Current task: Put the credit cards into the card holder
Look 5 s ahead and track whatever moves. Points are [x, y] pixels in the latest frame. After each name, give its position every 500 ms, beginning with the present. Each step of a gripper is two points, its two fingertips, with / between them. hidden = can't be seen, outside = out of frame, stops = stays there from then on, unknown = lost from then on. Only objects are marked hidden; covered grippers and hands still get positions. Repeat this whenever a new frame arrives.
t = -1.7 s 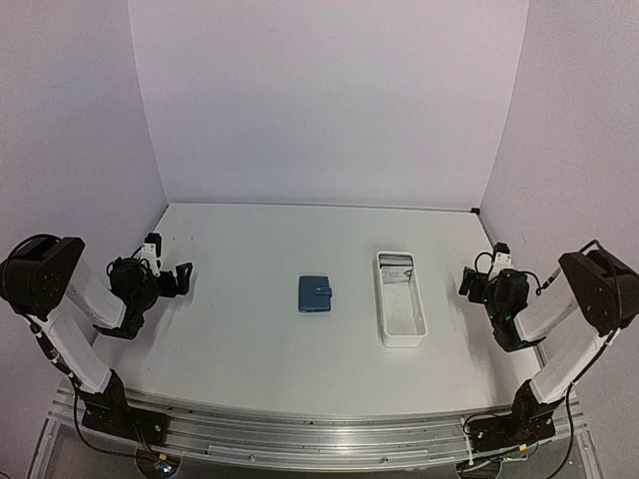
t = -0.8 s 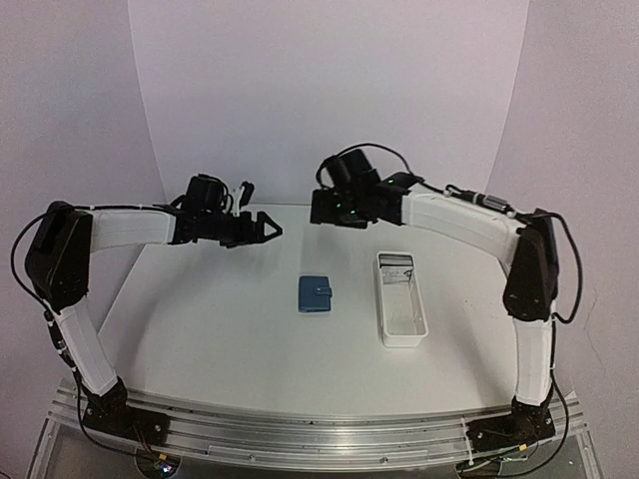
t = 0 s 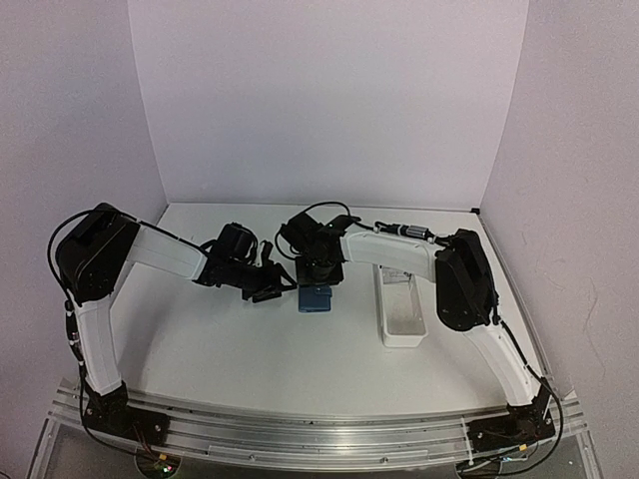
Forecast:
blue card holder: [315, 293] [315, 296] [315, 297] [317, 298] [317, 298] [315, 298] [313, 297] [313, 297] [306, 294] [298, 291] [311, 298]
robot's left gripper: [280, 293]/[295, 286] [278, 294]/[292, 287] [284, 301]/[296, 294] [291, 301]/[306, 293] [303, 300]/[306, 299] [299, 299]/[300, 299] [297, 298]/[298, 297] [297, 298]/[298, 298] [283, 291]/[297, 283] [267, 289]/[287, 280] [265, 292]/[281, 285]
robot's right gripper: [307, 281]/[324, 279] [308, 292]/[322, 289] [318, 292]/[319, 291] [319, 292]/[319, 292] [318, 292]/[318, 292] [336, 281]/[336, 281] [325, 288]/[339, 291] [331, 296]/[335, 297] [325, 288]/[325, 288] [305, 269]/[305, 269] [342, 299]/[342, 299]

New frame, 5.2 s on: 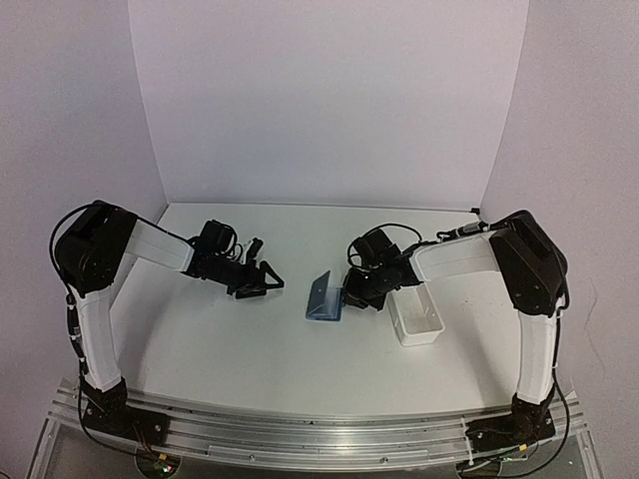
blue card holder: [324, 299] [312, 295] [302, 293] [295, 295] [291, 296] [292, 296] [294, 296] stops
robot's left gripper: [265, 292]/[282, 285] [274, 292]/[294, 284] [274, 291]/[295, 283] [278, 287]/[296, 279] [283, 294]/[301, 288] [285, 294]/[295, 291] [284, 296]/[292, 293] [284, 296]/[292, 293] [284, 297]/[292, 294] [283, 299]/[292, 295] [279, 284]/[287, 279]
robot's right gripper: [345, 300]/[345, 300] [323, 280]/[323, 280] [314, 274]/[314, 274] [312, 276]/[312, 276] [307, 278]/[307, 278] [313, 288]/[313, 288] [323, 295]/[331, 298] [285, 257]/[305, 261] [288, 265]/[296, 268] [290, 285]/[305, 289] [295, 287]/[304, 289]

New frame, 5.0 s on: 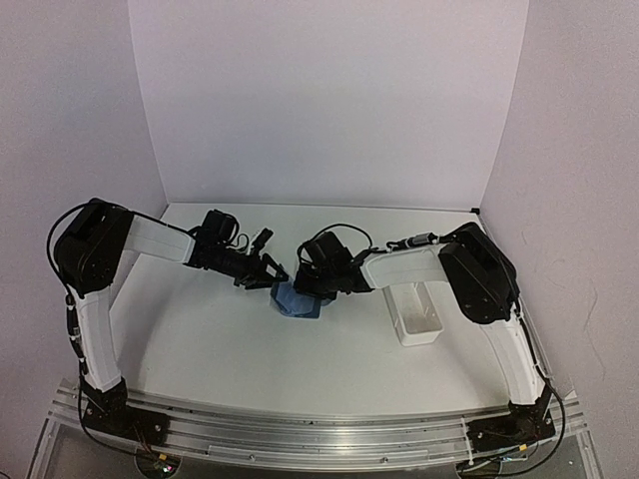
robot's left gripper: [279, 284]/[287, 279] [286, 286]/[286, 286] [284, 287]/[285, 287] [279, 287]/[280, 287] [259, 301]/[264, 299] [248, 290]/[257, 289] [257, 261]/[270, 265] [257, 260]/[273, 264] [258, 264]/[274, 269] stops
robot's right gripper: [295, 287]/[304, 289] [297, 287]/[306, 289] [308, 288]/[322, 291] [292, 278]/[297, 279] [300, 300]/[301, 301] [294, 296]/[297, 296] [289, 251]/[317, 253] [377, 224]/[398, 194] [396, 271]/[392, 235] [398, 274]/[388, 241] [392, 261]/[388, 228]

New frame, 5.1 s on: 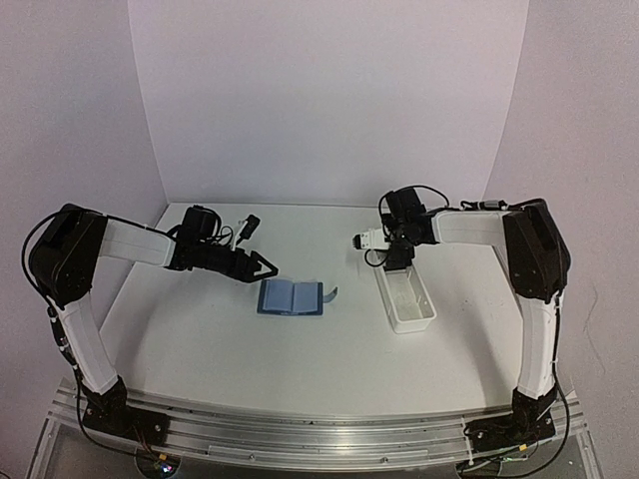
silver credit card: hidden hidden hidden [392, 255] [382, 234] [315, 191] [289, 198] [285, 202] [281, 246] [282, 285] [286, 291]
robot's left gripper: [260, 267]/[276, 272] [261, 266]/[276, 271] [261, 266]/[276, 270] [262, 267]/[277, 271] [263, 267]/[277, 271] [274, 225]/[277, 233] [278, 208]/[275, 212] [284, 202]/[284, 202] [280, 246]/[280, 246] [283, 286]/[283, 285] [285, 290]/[285, 290]
robot's right gripper: [391, 259]/[388, 227] [391, 254]/[390, 241] [393, 253]/[393, 252] [393, 250]/[393, 250] [387, 228]/[387, 228] [320, 191]/[320, 191] [294, 193]/[294, 193] [288, 200]/[288, 200] [304, 245]/[314, 248] [308, 286]/[316, 288] [310, 292]/[317, 294]

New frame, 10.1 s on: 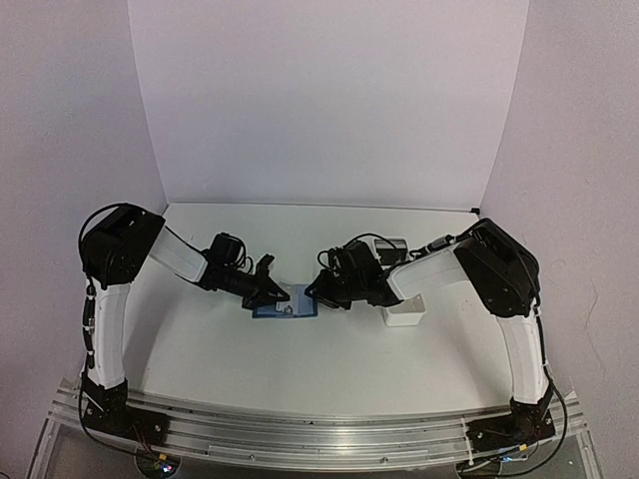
silver credit card: [287, 299] [283, 299] [280, 297] [279, 298] [283, 301] [290, 303] [294, 303] [295, 302] [295, 302] [297, 300] [304, 300]
robot's left gripper: [288, 300]/[288, 300] [283, 298]/[299, 288] [273, 298]/[300, 285] [266, 296]/[288, 289] [269, 297]/[289, 290] [283, 304]/[303, 297] [283, 300]/[305, 295] [255, 277]/[281, 272] [246, 300]/[262, 295] [251, 301]/[255, 300] [256, 303]/[257, 302]

